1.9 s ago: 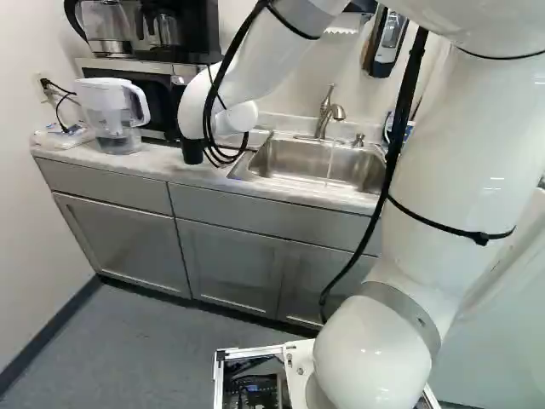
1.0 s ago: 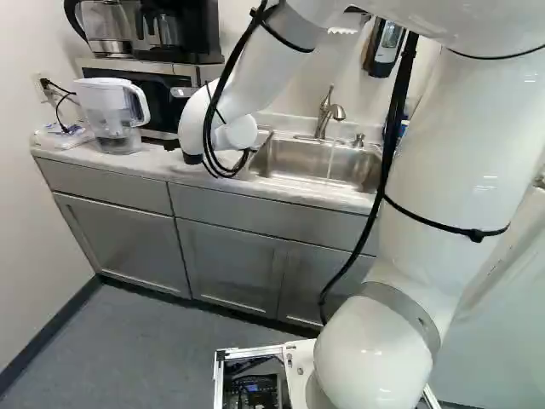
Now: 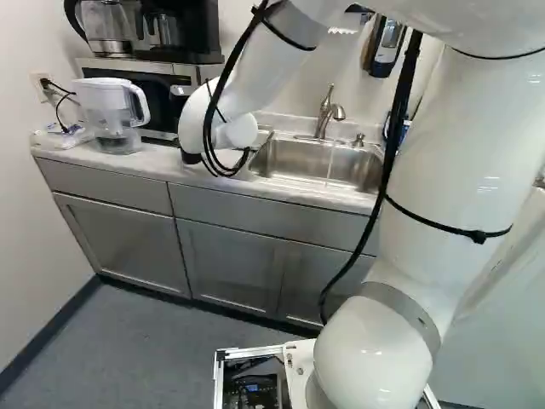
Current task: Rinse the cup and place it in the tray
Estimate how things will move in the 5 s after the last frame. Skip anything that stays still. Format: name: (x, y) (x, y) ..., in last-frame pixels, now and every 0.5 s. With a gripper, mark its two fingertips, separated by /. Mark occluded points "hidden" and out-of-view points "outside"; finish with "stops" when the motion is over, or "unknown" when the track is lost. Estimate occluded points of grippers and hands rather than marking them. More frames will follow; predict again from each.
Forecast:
black cup: (191, 149) (194, 139) (200, 133) (207, 131) (214, 131) (222, 129) (232, 128) (244, 126) (255, 126) (267, 126) (279, 127)
robot gripper: (180, 144)/(200, 147) (184, 133)/(204, 135) (190, 127)/(210, 130) (198, 125)/(218, 128) (204, 125)/(224, 127) (212, 123)/(232, 126) (222, 122)/(242, 124) (233, 120)/(254, 122) (245, 120)/(265, 122) (257, 120)/(277, 122) (269, 121)/(289, 122)

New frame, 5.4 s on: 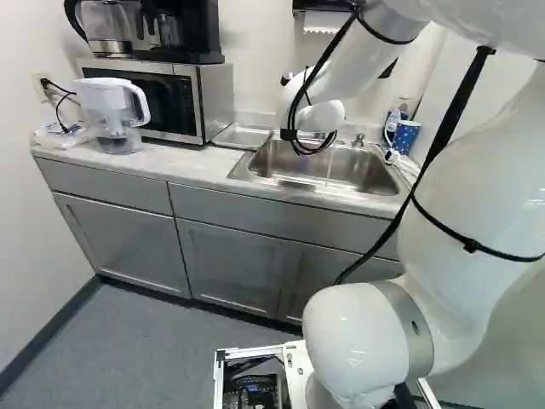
black cup: (289, 127) (291, 135) (294, 144) (303, 151) (314, 156) (323, 162) (326, 163) stops
robot gripper: (279, 121)/(299, 123) (282, 129)/(301, 131) (285, 138)/(305, 140) (294, 145)/(314, 147) (305, 150)/(325, 151) (314, 156)/(333, 157) (317, 157)/(336, 159) stops

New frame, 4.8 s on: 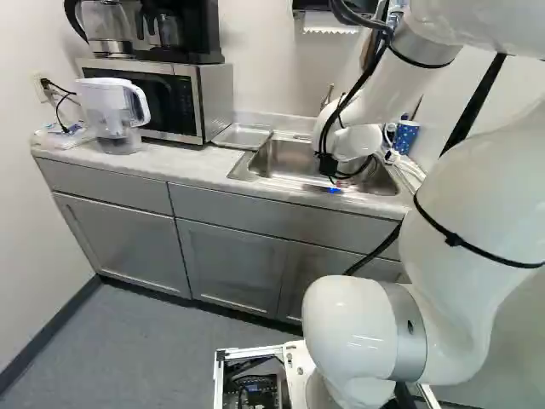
black cup: (329, 163) (330, 163) (330, 163) (330, 163) (330, 163) (330, 163) (330, 163) (330, 163) (327, 163) (321, 163) (310, 161)
robot gripper: (319, 157)/(339, 158) (321, 157)/(340, 158) (321, 157)/(341, 158) (321, 157)/(341, 158) (321, 157)/(341, 158) (321, 157)/(341, 158) (321, 157)/(341, 158) (321, 157)/(341, 158) (317, 156)/(337, 158) (311, 156)/(331, 158) (300, 154)/(320, 157)

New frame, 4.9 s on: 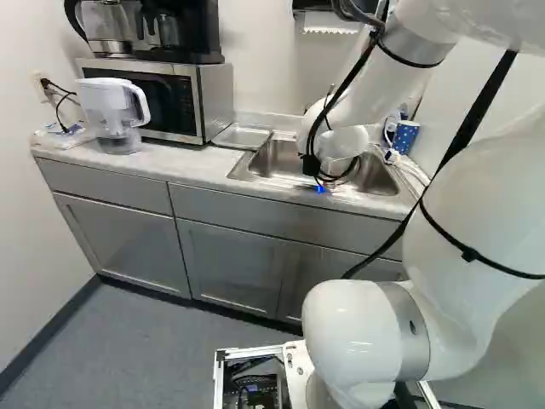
black cup: (312, 163) (304, 155) (296, 146) (292, 140) (292, 134) (292, 126) (293, 119) (293, 119) (291, 119) stops
robot gripper: (301, 156)/(322, 158) (294, 148)/(314, 150) (287, 140)/(306, 142) (283, 132)/(303, 135) (282, 125)/(302, 128) (282, 117)/(303, 119) (283, 110)/(303, 112) (284, 109)/(304, 114) (285, 108)/(302, 117) (286, 106)/(300, 120) (288, 104)/(298, 122)

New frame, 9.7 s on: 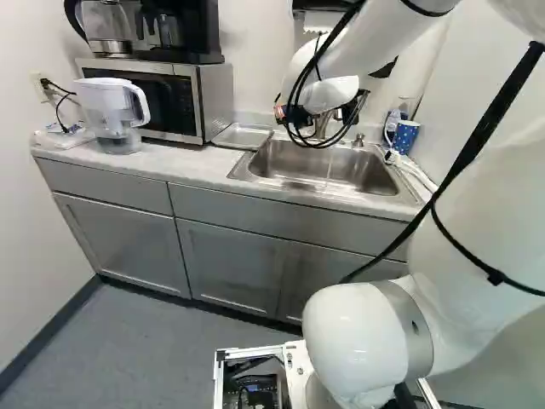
black cup: (289, 114) (289, 115) (290, 117) (291, 118) (292, 119) (293, 119) (291, 119) (279, 116) (266, 114) (254, 112) (247, 115)
robot gripper: (290, 104)/(295, 123) (289, 105)/(298, 122) (287, 106)/(300, 121) (286, 107)/(302, 119) (284, 109)/(303, 115) (283, 110)/(303, 112) (281, 109)/(301, 111) (269, 107)/(289, 109) (256, 105)/(276, 107) (244, 103)/(264, 105) (237, 107)/(257, 109)

